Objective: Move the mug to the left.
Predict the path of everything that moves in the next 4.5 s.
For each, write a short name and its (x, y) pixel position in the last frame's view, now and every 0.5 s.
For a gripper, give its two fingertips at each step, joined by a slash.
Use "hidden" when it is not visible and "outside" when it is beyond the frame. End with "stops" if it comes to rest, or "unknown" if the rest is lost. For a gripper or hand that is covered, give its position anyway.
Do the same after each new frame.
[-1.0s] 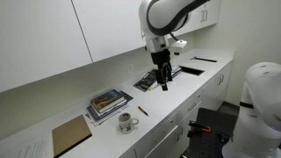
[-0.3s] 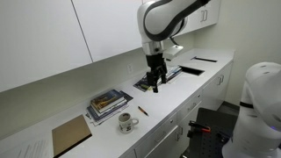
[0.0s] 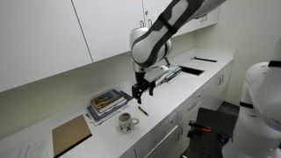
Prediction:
white printed mug: (126, 123) (126, 123) (126, 123) (126, 123) (124, 126) (116, 132) (106, 138) (103, 140) stops
gripper: (150, 95)/(140, 103) (139, 105)/(128, 112) (135, 110)/(125, 116) (134, 117)/(130, 119) (132, 119)/(131, 120) (123, 126)/(122, 127) (113, 133)/(112, 134) (110, 134)/(106, 135) (113, 123)/(101, 126) (127, 113)/(113, 118)

